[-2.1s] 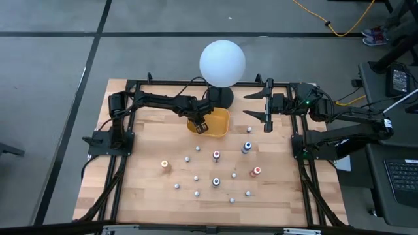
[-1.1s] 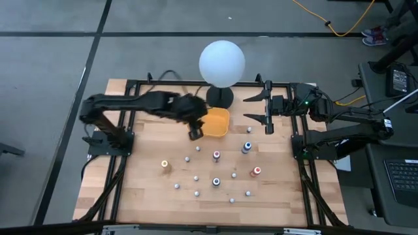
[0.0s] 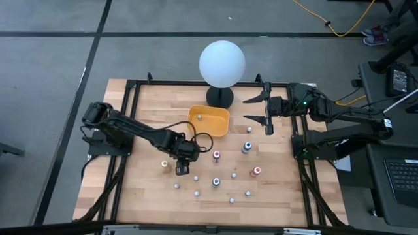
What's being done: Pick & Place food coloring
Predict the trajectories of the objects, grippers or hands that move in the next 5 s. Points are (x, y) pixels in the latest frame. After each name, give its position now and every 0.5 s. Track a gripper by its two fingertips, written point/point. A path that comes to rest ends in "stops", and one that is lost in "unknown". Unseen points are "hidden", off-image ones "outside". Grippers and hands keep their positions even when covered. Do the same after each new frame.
robot's left gripper: (186, 154)/(187, 162) (187, 154)/(188, 161) (187, 155)/(188, 162) (187, 156)/(188, 161) (187, 158)/(187, 160) (193, 139)/(193, 140) (197, 124)/(198, 125) (200, 124)/(201, 126) (199, 120)/(200, 121) stops

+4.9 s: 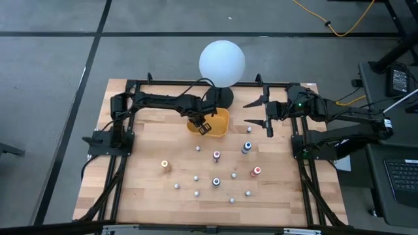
robot's left gripper: (198, 120)/(199, 121) (198, 121)/(199, 122) (197, 119)/(199, 121) (197, 119)/(199, 122) (195, 113)/(198, 117) (180, 123)/(182, 127) (192, 141)/(193, 147) (194, 148)/(198, 154) (194, 144)/(199, 149) stops

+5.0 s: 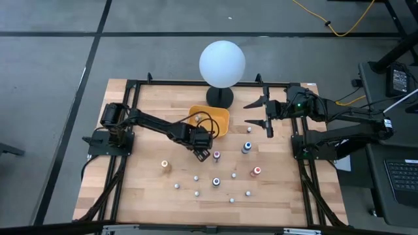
robot's left gripper: (196, 144)/(200, 149) (197, 146)/(199, 148) (202, 137)/(203, 138) (197, 123)/(198, 124) (202, 122)/(203, 123) (199, 125)/(200, 126) (197, 123)/(198, 125) (196, 123)/(198, 125) (196, 123)/(198, 125) (192, 121)/(194, 124) (169, 163)/(170, 167)

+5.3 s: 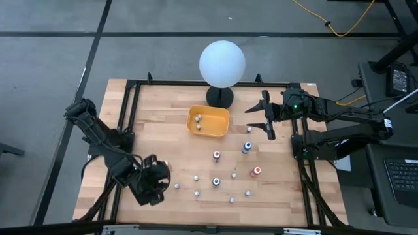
robot's left gripper: (168, 178)/(169, 184) (171, 183)/(174, 192) (176, 181)/(180, 189) (177, 183)/(179, 187) (179, 184)/(180, 186) (178, 162)/(179, 164) (196, 131)/(198, 132) (202, 123)/(204, 124) (203, 121)/(205, 123) (202, 119)/(203, 120) (199, 123)/(200, 124)

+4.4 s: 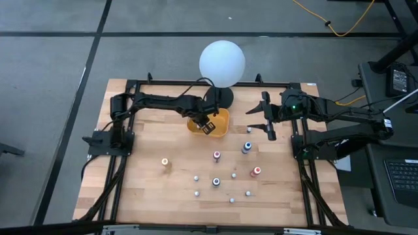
robot's left gripper: (202, 119)/(204, 121) (198, 123)/(200, 124) (199, 121)/(201, 122) (199, 121)/(201, 123) (199, 121)/(201, 123) (199, 120)/(202, 124) (200, 114)/(204, 119) (193, 153)/(195, 159) (192, 174)/(194, 181) (193, 174)/(196, 183) (197, 174)/(199, 181)

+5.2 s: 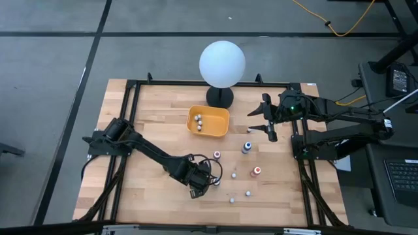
robot's left gripper: (197, 174)/(199, 180) (196, 176)/(198, 181) (196, 176)/(197, 180) (199, 175)/(199, 177) (189, 144)/(191, 145) (192, 125)/(193, 126) stops

